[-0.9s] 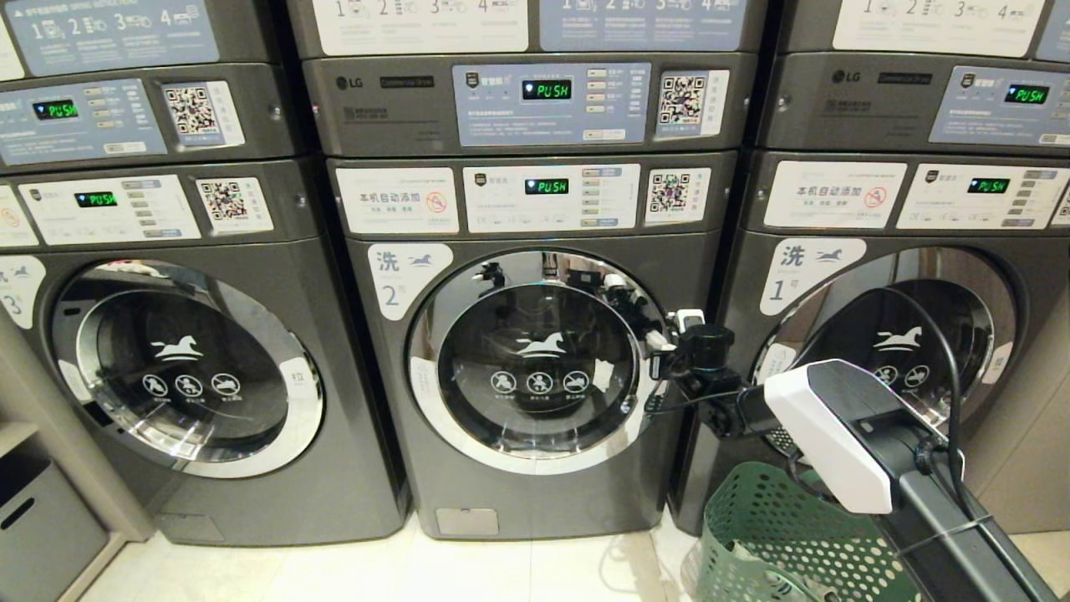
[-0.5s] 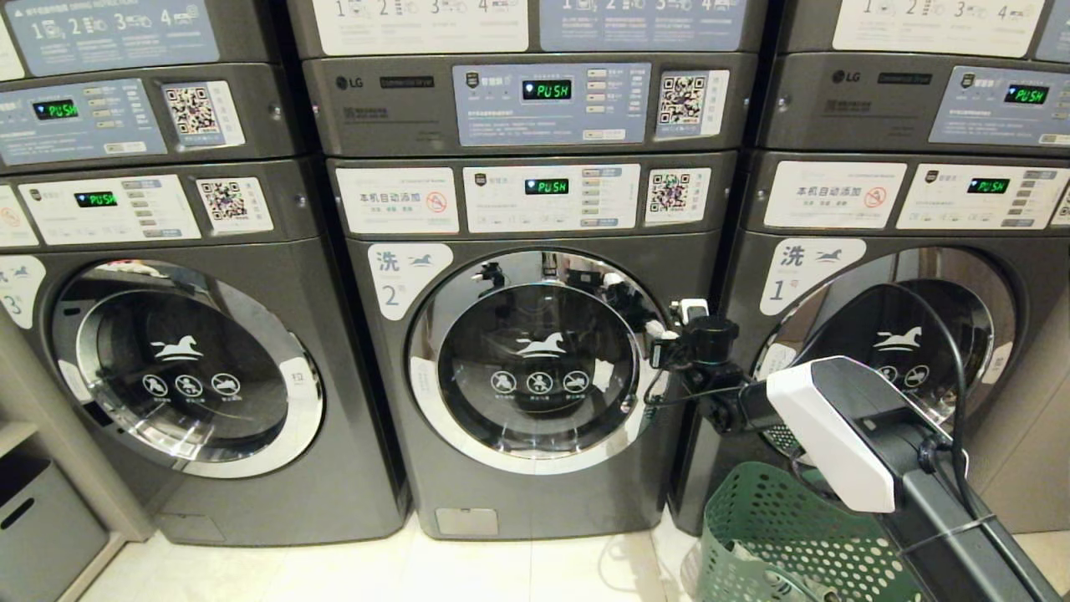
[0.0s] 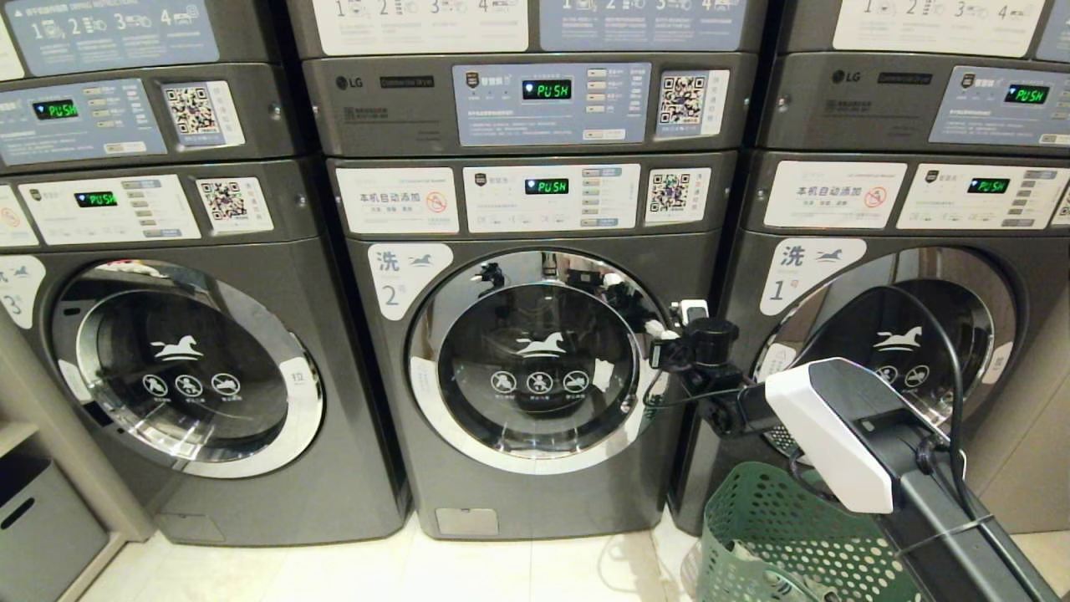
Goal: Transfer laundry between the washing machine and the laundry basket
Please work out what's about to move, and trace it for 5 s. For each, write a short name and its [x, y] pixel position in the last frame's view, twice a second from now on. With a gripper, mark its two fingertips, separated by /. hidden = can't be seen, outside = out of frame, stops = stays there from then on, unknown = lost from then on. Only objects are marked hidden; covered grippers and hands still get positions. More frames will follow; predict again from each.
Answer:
robot's right gripper: [671, 330]/[673, 330] [671, 344]/[673, 344] [673, 357]/[674, 357] [676, 370]/[678, 369] [674, 365]/[676, 365] [675, 367]/[677, 367] [677, 367]/[679, 367] [671, 346]/[673, 346] [663, 340]/[665, 340] [668, 351]/[669, 351] [711, 404]/[714, 404]

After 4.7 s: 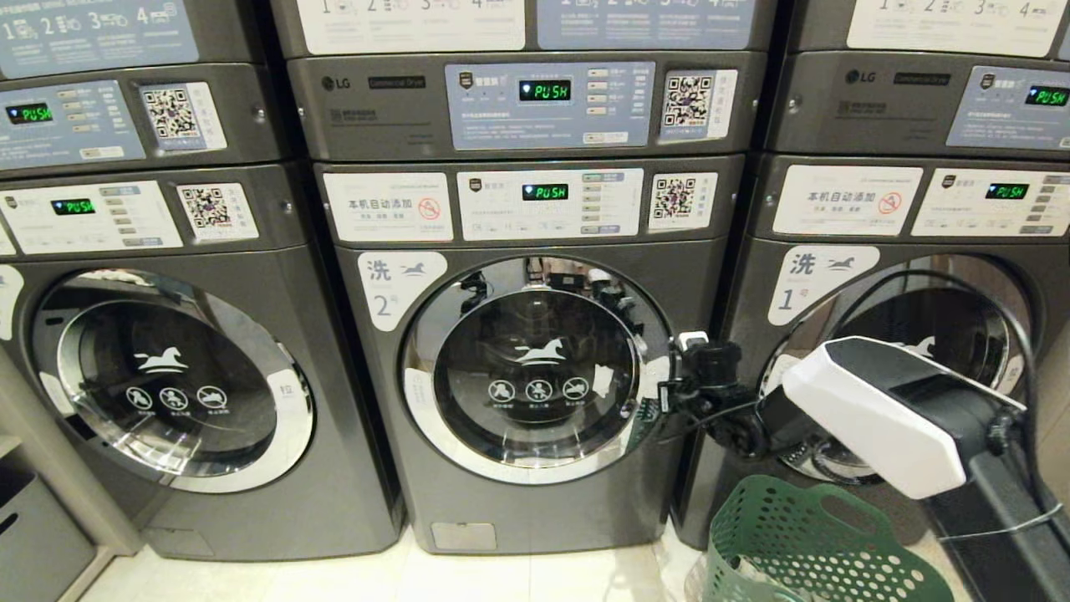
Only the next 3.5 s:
robot's right gripper: [679, 376]/[681, 376] [771, 415]/[774, 415] [1008, 494]/[1013, 494] outside outside outside stops

